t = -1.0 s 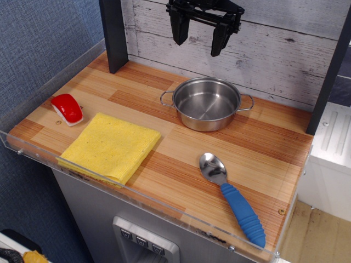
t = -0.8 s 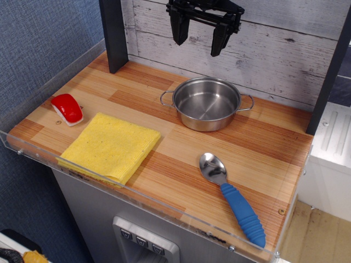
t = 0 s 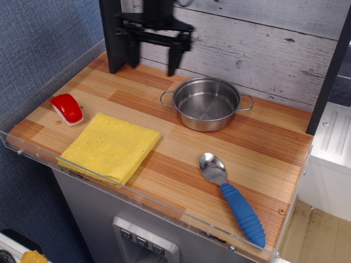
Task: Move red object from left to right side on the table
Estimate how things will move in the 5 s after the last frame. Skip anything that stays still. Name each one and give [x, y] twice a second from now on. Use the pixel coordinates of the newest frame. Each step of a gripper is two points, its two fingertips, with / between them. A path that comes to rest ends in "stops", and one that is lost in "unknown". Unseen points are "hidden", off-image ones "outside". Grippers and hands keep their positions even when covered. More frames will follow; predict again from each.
red and white toy sushi: [67, 109] [67, 109] [67, 109] [67, 109] [67, 109] [64, 110] [64, 110] [61, 105] [58, 98] [76, 86] [108, 78]
black robot gripper: [133, 67]/[171, 76] [84, 85]/[125, 88] [46, 100]/[89, 101] [36, 103]/[78, 99] [44, 115]/[82, 105] [47, 126]/[82, 112] [50, 125]/[80, 113] [49, 118]/[75, 108] [44, 110]/[72, 101] [64, 99]/[93, 92] [93, 90]/[123, 85]

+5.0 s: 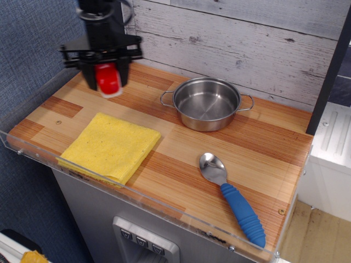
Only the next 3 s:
red and white toy sushi: [108, 78] [165, 90] [226, 112] [257, 139] [262, 158] [263, 161] [263, 163]
black robot gripper: [93, 90]/[123, 85] [149, 100]/[181, 99] [208, 119]/[242, 123] [238, 144]/[272, 150] [243, 163]/[275, 170] [245, 165]/[278, 173] [239, 165]/[281, 175]

